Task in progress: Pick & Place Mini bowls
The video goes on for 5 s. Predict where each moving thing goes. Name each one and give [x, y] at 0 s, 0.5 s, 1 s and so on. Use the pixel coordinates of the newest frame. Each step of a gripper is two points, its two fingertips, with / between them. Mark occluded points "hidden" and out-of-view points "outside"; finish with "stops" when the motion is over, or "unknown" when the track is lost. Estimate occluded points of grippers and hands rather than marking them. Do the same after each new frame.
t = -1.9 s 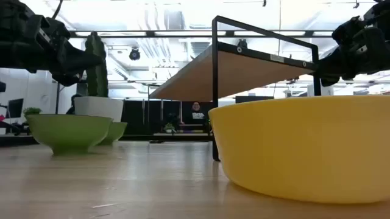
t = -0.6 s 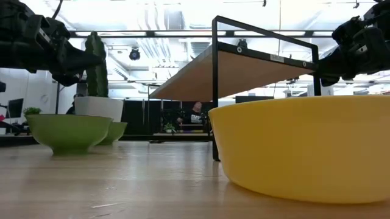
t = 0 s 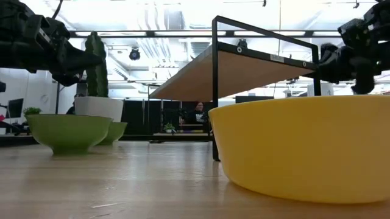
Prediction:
robot's left gripper: [100, 66]/[100, 66] [100, 66]/[100, 66] [100, 66]/[100, 66] [102, 54]/[102, 54] [103, 49]/[103, 49] stops
robot's right gripper: [294, 79]/[294, 79] [296, 73]/[296, 73] [293, 65]/[293, 65] [303, 60]/[305, 63] [303, 86]/[308, 91] [305, 117]/[309, 117] [309, 130]/[312, 128] [317, 143]/[318, 141] [308, 130]/[308, 130] [286, 96]/[286, 96] [258, 59]/[258, 59]

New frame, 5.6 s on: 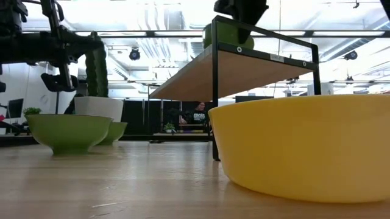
green footed bowl: [69, 134] [69, 134] [69, 134] [69, 134] [69, 134] [69, 134] [69, 134] [69, 134] [69, 134] [69, 134] [73, 125]
robot's left gripper: [103, 50]/[103, 50] [103, 54]/[103, 54] [103, 54]/[103, 54] [103, 54]/[103, 54] [103, 54]/[103, 54] [103, 56]/[103, 55] [99, 54]/[100, 45] [75, 78]/[80, 72] [78, 100]/[82, 95] [82, 111]/[85, 107] [81, 125]/[83, 122]
robot's right gripper: [237, 50]/[236, 50] [238, 56]/[238, 56] [243, 51]/[243, 51] [245, 53]/[244, 53] [249, 46]/[242, 47] [254, 6]/[247, 10] outside outside outside stops

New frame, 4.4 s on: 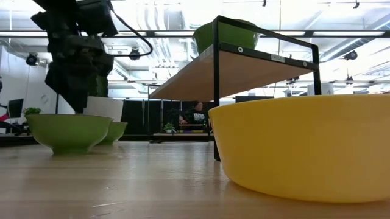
green footed bowl: [69, 134] [69, 134] [89, 92] [108, 49] [128, 7] [174, 4] [212, 5] [218, 19] [219, 20] stops
robot's left gripper: [81, 109]/[84, 105] [83, 122]/[84, 119] [78, 131]/[78, 130] [77, 103]/[78, 102] [125, 25]/[125, 25] outside [206, 25]/[206, 25] [206, 36]/[206, 35] [209, 34]/[209, 34] [207, 40]/[208, 39] [209, 41]/[209, 40]

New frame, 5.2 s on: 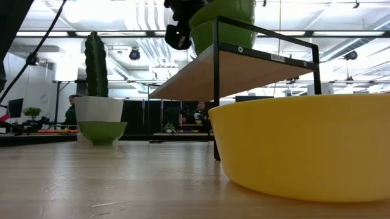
green footed bowl: [222, 19] [226, 33] stops
robot's left gripper: [208, 42]/[209, 42] [209, 46]/[211, 42] [211, 31]/[213, 25] [192, 38]/[194, 33] [161, 29]/[163, 25] [108, 60]/[111, 58] [86, 96]/[86, 95] [97, 105]/[95, 105] [95, 114]/[93, 115] [100, 120]/[98, 122] [97, 126]/[96, 127]

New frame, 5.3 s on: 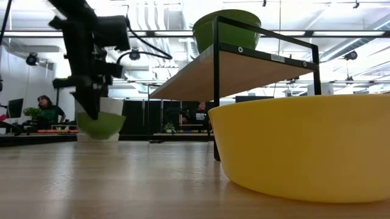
green footed bowl: [101, 125] [121, 73] [149, 30] [188, 12] [215, 7] [223, 12] [223, 21] stops
robot's left gripper: [97, 115]/[97, 115] [109, 66]/[109, 66] [146, 9]/[146, 9] outside outside [204, 7]/[204, 7] [202, 18]/[201, 18] [206, 15]/[203, 16] outside outside [212, 3]/[208, 3]

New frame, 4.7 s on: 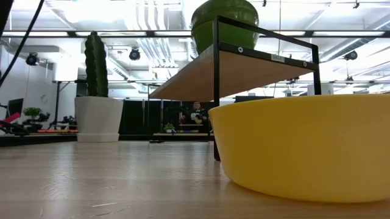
yellow bowl: hidden hidden hidden hidden hidden hidden hidden hidden hidden [302, 0] [261, 2]
robot's right gripper: outside outside outside outside outside outside outside outside outside outside [269, 15]/[269, 15]

